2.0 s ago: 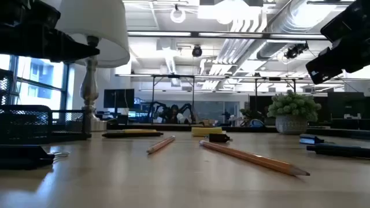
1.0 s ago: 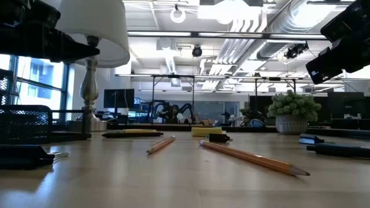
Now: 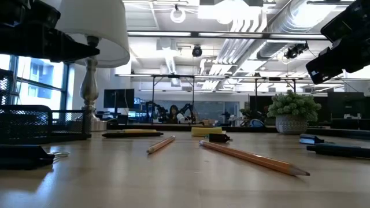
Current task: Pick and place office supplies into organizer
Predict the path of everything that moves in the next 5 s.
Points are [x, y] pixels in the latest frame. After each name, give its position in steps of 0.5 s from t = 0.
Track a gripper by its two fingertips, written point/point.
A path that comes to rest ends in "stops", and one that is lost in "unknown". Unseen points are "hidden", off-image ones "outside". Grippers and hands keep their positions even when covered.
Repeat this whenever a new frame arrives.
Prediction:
robot's left gripper: [98, 52]/[98, 52] [98, 52]/[98, 52] [98, 52]/[98, 52] [98, 52]/[98, 52] [98, 52]/[98, 52] [98, 52]/[98, 52] [98, 52]/[98, 52] [98, 52]/[98, 52] [97, 42]/[97, 41] [96, 30]/[95, 30] [92, 17]/[91, 17]
robot's right gripper: [307, 68]/[307, 68] [306, 68]/[306, 68] [306, 68]/[306, 68] [307, 68]/[307, 68] [307, 68]/[307, 68] [306, 68]/[306, 68] [306, 68]/[306, 68] [305, 69]/[305, 69] [304, 72]/[304, 72] [298, 56]/[298, 56] [294, 32]/[294, 32]

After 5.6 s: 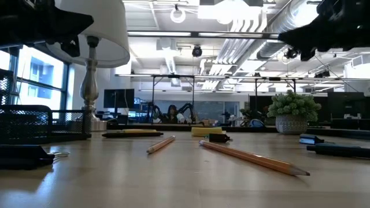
black binder clip: [314, 140] [314, 140] [314, 140] [314, 140] [314, 140] [314, 140] [314, 140] [314, 140] [314, 140] [286, 114] [235, 70]
robot's left gripper: [92, 19]/[92, 19] [95, 34]/[90, 28] [92, 25]/[85, 17] [98, 29]/[92, 22] [104, 32]/[97, 25] [104, 32]/[97, 25] [103, 33]/[97, 26] [103, 34]/[97, 27] [103, 34]/[96, 27] [104, 34]/[98, 27] [106, 25]/[100, 17]
robot's right gripper: [276, 39]/[275, 41] [277, 59]/[271, 68] [279, 70]/[274, 76] [301, 90]/[292, 96] [322, 113]/[309, 117] [317, 126]/[304, 125] [315, 141]/[300, 135] [313, 144]/[298, 140] [311, 144]/[301, 141] [278, 113]/[272, 114] [226, 66]/[225, 69]

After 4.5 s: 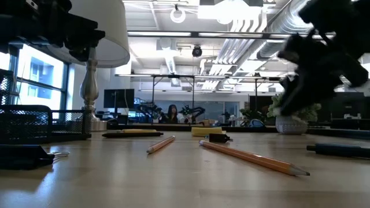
black binder clip: [286, 114] [235, 70] [128, 44] hidden [9, 45] [5, 64] [3, 69] hidden hidden hidden hidden
robot's left gripper: [104, 34]/[98, 27] [106, 25]/[100, 17] [107, 27]/[102, 20] [98, 21]/[93, 14] [97, 23]/[91, 16] [97, 23]/[91, 15] [97, 23]/[91, 15] [97, 23]/[91, 15] [96, 24]/[90, 17] [96, 35]/[91, 28] [96, 37]/[92, 30]
robot's right gripper: [278, 113]/[272, 114] [226, 66]/[225, 69] [121, 44]/[125, 48] [13, 28]/[29, 35] outside outside outside outside [56, 69]/[71, 67] [155, 107]/[160, 100] [189, 94]/[193, 88]

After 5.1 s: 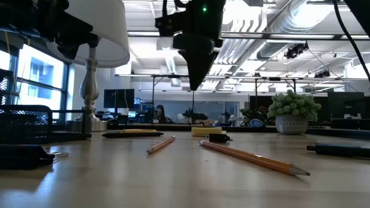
black binder clip: [220, 138] [220, 138] [220, 138] [220, 138] [220, 138] [221, 139] [148, 100] [75, 62] [2, 23] hidden hidden
robot's left gripper: [96, 37]/[92, 30] [97, 30]/[91, 22] [97, 32]/[92, 26] [95, 39]/[90, 33] stops
robot's right gripper: [194, 91]/[198, 85] [225, 118]/[221, 110] [217, 125]/[199, 118] [232, 138]/[209, 133] [229, 143]/[209, 138] [227, 143]/[215, 140] [119, 61]/[118, 61] outside/[28, 1] outside/[4, 10] stops

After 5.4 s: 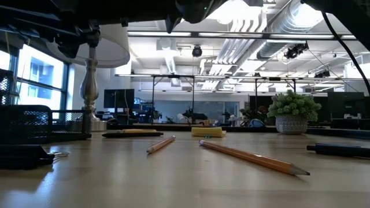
black binder clip: hidden [38, 142] [38, 142] [38, 142] [46, 141] [49, 140] [46, 140] [46, 140] [44, 140] [34, 119] hidden
robot's right gripper: outside/[12, 13] [26, 80]/[43, 85] [43, 128]/[54, 124] [51, 151]/[55, 148] [59, 153]/[60, 152] [56, 116]/[56, 116] [58, 114]/[65, 113] [46, 123]/[60, 122] [46, 144]/[52, 141] [42, 135]/[45, 135] [6, 53]/[12, 56]

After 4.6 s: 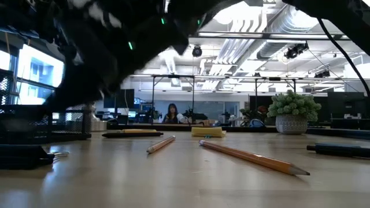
robot's left gripper: [95, 39]/[90, 32] [96, 38]/[91, 31] [96, 38]/[91, 31] [96, 38]/[91, 32] [95, 38]/[91, 32] [94, 26]/[87, 18] [92, 19]/[85, 10] [94, 12]/[90, 7] outside [110, 16]/[75, 8] [88, 64]/[34, 65]
robot's right gripper: [34, 112]/[37, 113] [7, 53]/[14, 56] [2, 70]/[12, 73] [7, 81]/[29, 85] [24, 72]/[28, 83] [29, 73]/[36, 83] [142, 49]/[141, 53] [192, 75]/[191, 76] [214, 75]/[213, 77] [214, 72]/[213, 73] [217, 71]/[215, 72]

